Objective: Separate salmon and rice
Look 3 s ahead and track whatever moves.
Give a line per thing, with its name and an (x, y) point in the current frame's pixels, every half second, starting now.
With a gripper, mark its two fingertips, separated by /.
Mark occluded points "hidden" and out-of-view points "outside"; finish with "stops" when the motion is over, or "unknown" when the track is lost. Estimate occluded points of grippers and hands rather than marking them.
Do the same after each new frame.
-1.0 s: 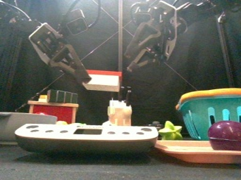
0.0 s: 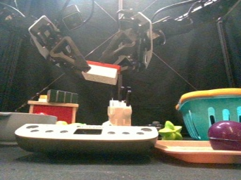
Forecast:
white wooden rice block: (100, 74) (100, 76) (99, 77) (99, 78) (101, 77) (103, 75) (95, 78)
red toy salmon slice: (103, 67) (103, 69) (104, 70) (104, 71) (106, 70) (109, 68) (114, 68)
left gripper: (89, 69)/(85, 73) (89, 70)/(84, 74) (89, 71)/(84, 74) (89, 71)/(84, 75) (90, 70)/(85, 74) (93, 68)/(88, 72) (85, 71)/(80, 75)
right gripper: (101, 61)/(111, 69) (100, 64)/(109, 69) (100, 66)/(106, 70) (99, 68)/(104, 71) (102, 67)/(106, 70) (106, 65)/(110, 68) (110, 64)/(114, 67)

